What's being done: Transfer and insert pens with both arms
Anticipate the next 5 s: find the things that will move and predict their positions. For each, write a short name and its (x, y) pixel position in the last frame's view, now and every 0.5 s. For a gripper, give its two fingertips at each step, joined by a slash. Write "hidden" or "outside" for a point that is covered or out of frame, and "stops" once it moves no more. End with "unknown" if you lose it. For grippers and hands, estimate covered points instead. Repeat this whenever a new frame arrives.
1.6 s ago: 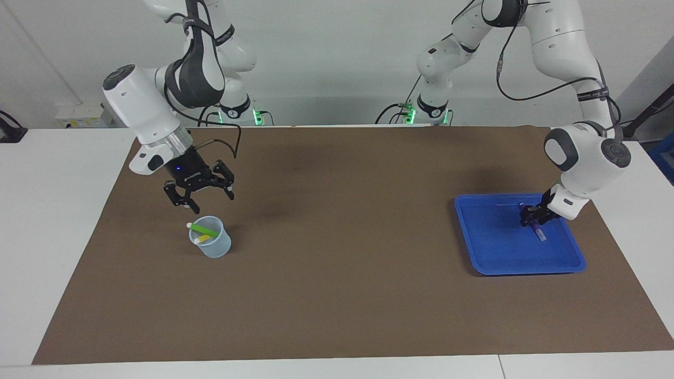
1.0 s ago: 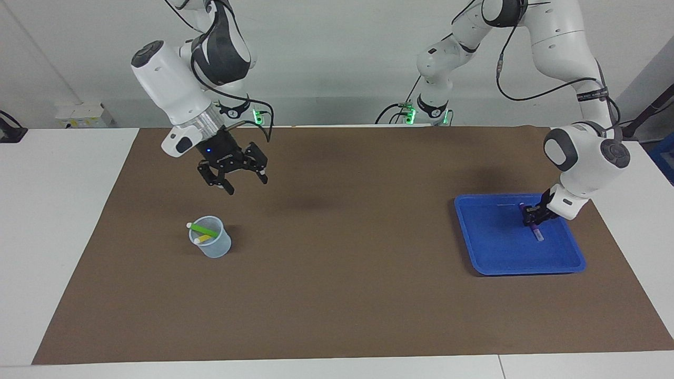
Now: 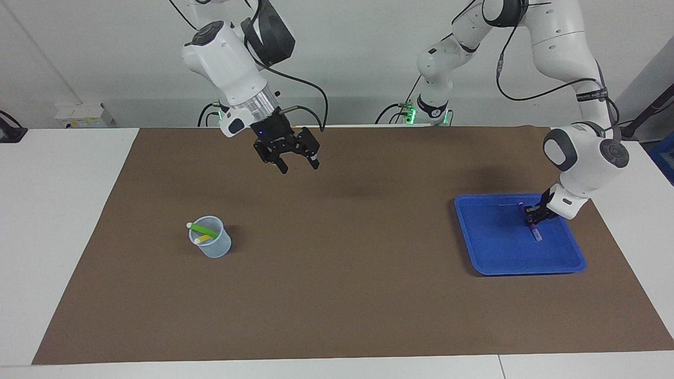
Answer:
purple pen: (531, 222) (526, 216) (521, 210) (508, 207) (479, 205) (443, 197) (418, 190) (393, 183) (385, 179) (380, 176) (379, 175)
robot's left gripper: (531, 224)/(535, 223) (522, 221)/(528, 221) (517, 209)/(523, 210) (505, 208)/(510, 207) (478, 208)/(482, 207) (445, 202)/(448, 199) (406, 193)/(408, 189) (392, 188)/(393, 183) (383, 183)/(384, 179) (380, 181)/(381, 177) (378, 180)/(379, 176)
robot's right gripper: (294, 169)/(322, 165) (298, 167)/(327, 163) (302, 166)/(332, 160) (306, 165)/(336, 159) (324, 162)/(352, 159) (334, 158)/(360, 158) (352, 154)/(376, 156) (353, 157)/(377, 159) (355, 160)/(377, 161) (357, 165)/(377, 166) (362, 168)/(375, 168)

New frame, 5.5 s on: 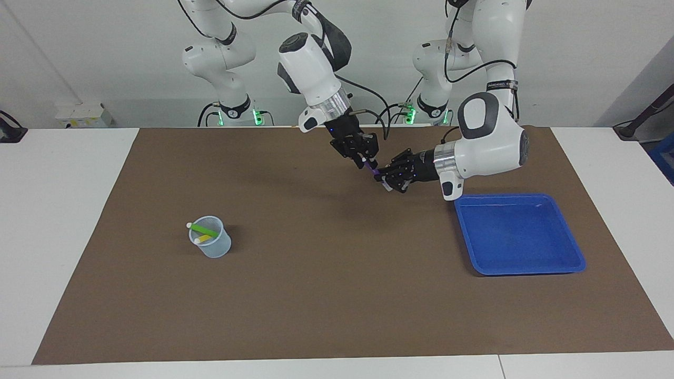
purple pen: (377, 175) (375, 174) (371, 175) (336, 178) (288, 182) (240, 187) (212, 200) (203, 217) (209, 229) (214, 231) (215, 230)
robot's left gripper: (376, 180)/(377, 175) (375, 179)/(376, 175) (374, 179)/(376, 175) (371, 185)/(377, 162) (378, 189)/(386, 165) (398, 197)/(408, 174) (406, 200)/(415, 176) (420, 204)/(428, 180) (458, 207)/(466, 184) (466, 194)/(492, 184) (492, 181)/(529, 184)
robot's right gripper: (363, 167)/(375, 168) (367, 168)/(372, 168) (367, 168)/(372, 168) (353, 174)/(359, 174) (306, 174)/(312, 173) (227, 181)/(234, 179) (189, 187)/(197, 186) (195, 213)/(202, 212) (195, 221)/(203, 219) (183, 221)/(212, 214) (173, 206)/(210, 198)

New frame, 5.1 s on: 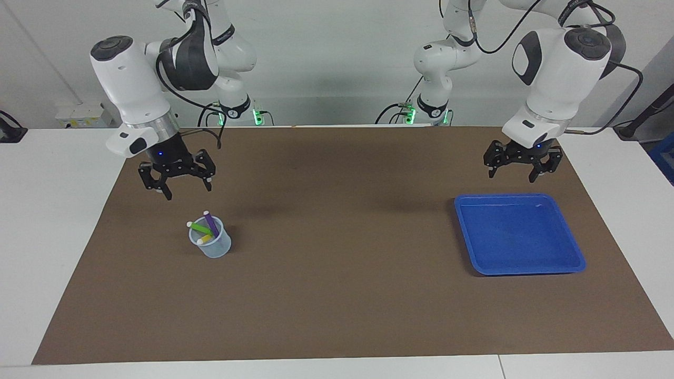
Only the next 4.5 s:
robot's left gripper: (493, 176)/(530, 180) (491, 147)/(530, 149) (495, 124)/(534, 124) (496, 119)/(535, 118) (496, 119)/(535, 118) (496, 119)/(536, 118) (501, 119)/(540, 118) (506, 130)/(544, 129) (505, 128)/(543, 127) (491, 125)/(529, 125)
robot's right gripper: (172, 198)/(209, 190) (159, 161)/(197, 158) (158, 145)/(198, 144) (158, 139)/(198, 139) (157, 137)/(196, 136) (160, 136)/(199, 135) (144, 137)/(184, 137) stops

